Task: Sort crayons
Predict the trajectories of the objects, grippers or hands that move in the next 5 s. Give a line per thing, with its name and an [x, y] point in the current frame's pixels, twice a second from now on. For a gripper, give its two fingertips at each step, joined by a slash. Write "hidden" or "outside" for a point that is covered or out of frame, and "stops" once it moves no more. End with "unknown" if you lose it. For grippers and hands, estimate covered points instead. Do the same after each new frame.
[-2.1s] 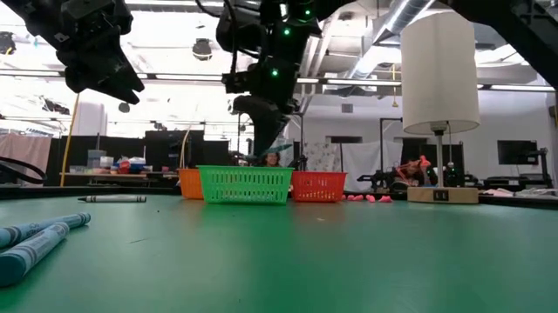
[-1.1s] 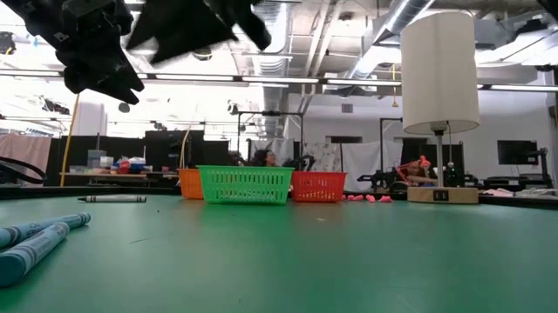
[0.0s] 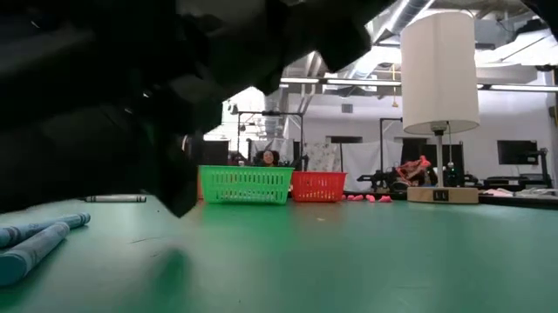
blue crayon: [31, 252] [187, 237] [309, 210] [319, 205] [324, 202] [323, 202] [318, 203] [313, 203] [315, 204] [327, 205] [334, 193]
robot's right gripper: outside [146, 240]/[161, 244] [253, 136]/[258, 136] [361, 151]/[362, 147] [335, 172]/[338, 170] [335, 198]/[338, 195] [327, 181]/[330, 179] [314, 183]/[320, 180] [311, 198]/[319, 194] [320, 215]/[325, 211] [324, 210]/[325, 210]

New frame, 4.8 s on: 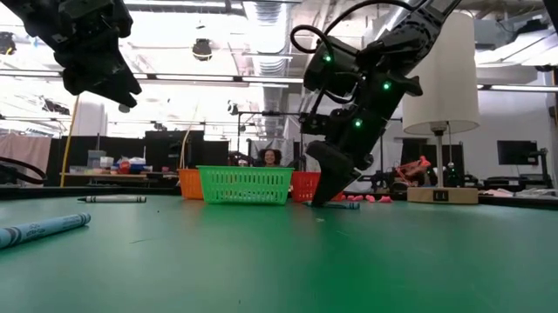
blue crayon: [332, 205] [325, 165] [280, 106] [265, 148] hidden hidden hidden hidden hidden hidden hidden
robot's left gripper: [137, 102]/[141, 90] [137, 102]/[141, 91] [137, 102]/[141, 91] [136, 103]/[140, 92] [133, 104]/[136, 92] [92, 103]/[66, 85] [97, 138]/[88, 138] outside outside outside [82, 209]/[82, 209]
robot's right gripper: [325, 214]/[325, 214] [325, 173]/[326, 173] [264, 88]/[264, 88] [255, 141]/[256, 142] [222, 92]/[231, 100] outside outside outside outside stops

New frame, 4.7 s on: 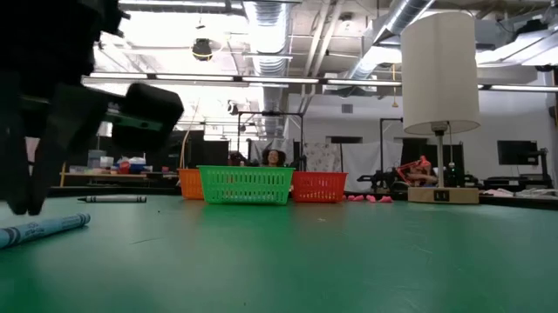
blue crayon: [40, 230] [45, 229] [50, 228] [53, 228] [57, 229] stops
robot's left gripper: [33, 198]/[33, 198] [172, 183]/[172, 183] [36, 154]/[36, 154] [30, 186]/[30, 186] [60, 204]/[60, 204] [183, 162]/[183, 162] [15, 140]/[15, 140] outside [116, 154]/[116, 154] [114, 69]/[114, 69] outside

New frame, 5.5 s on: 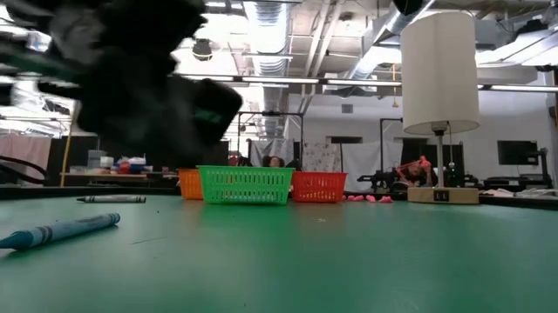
blue crayon: [58, 231] [56, 231] [56, 231] [56, 231] [56, 231] [72, 231] [153, 228] [234, 226] [311, 224] [370, 223] [404, 222]
robot's left gripper: [182, 158]/[182, 158] [223, 104]/[223, 104] outside [32, 193]/[32, 193] [170, 139]/[170, 139] [32, 182]/[32, 182] [71, 222]/[71, 222] [187, 176]/[187, 176] [188, 13]/[188, 13] outside outside
robot's right gripper: outside outside/[312, 2] outside/[315, 8] outside/[315, 8] outside/[316, 10] [307, 31]/[319, 50] [306, 30]/[318, 50] [304, 33]/[317, 52] [306, 76]/[321, 90] [333, 202]/[352, 207] [364, 218]/[383, 220]

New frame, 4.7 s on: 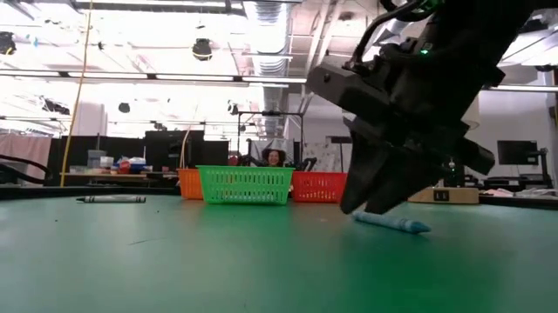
blue crayon: [391, 223] [413, 222] [388, 197] [301, 139] [256, 118] [253, 130] [249, 163] hidden hidden hidden hidden
robot's left gripper: outside outside outside outside [127, 33]/[127, 33] [131, 59]/[131, 59] [134, 88]/[134, 88] [139, 119]/[143, 122] [123, 183]/[125, 186] [111, 199]/[111, 201] [105, 203]/[105, 203]
robot's right gripper: [342, 205]/[361, 210] [388, 224]/[401, 224] [394, 221]/[394, 221] [287, 133]/[287, 133] [239, 105]/[239, 105] [235, 121]/[237, 122] [240, 152]/[244, 152] [242, 65]/[246, 68] [249, 15]/[252, 19] [250, 12]/[253, 17] [249, 6]/[252, 11]

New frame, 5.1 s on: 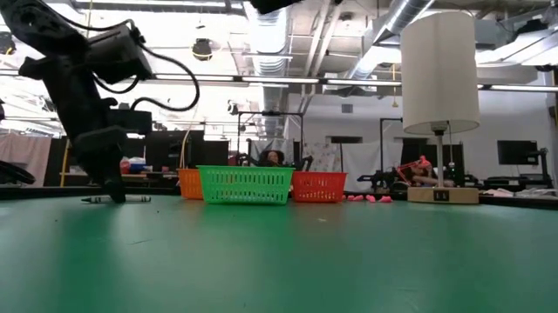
gray-green crayon: [117, 199] [162, 88] hidden hidden hidden hidden hidden hidden hidden hidden [255, 115]
robot's left gripper: [113, 199]/[113, 199] [173, 119]/[173, 119] outside outside outside outside outside outside outside [174, 19]/[173, 2] [177, 65]/[180, 53]
robot's right gripper: [251, 6]/[255, 10] outside outside outside outside outside outside outside outside outside [244, 87]/[244, 87]

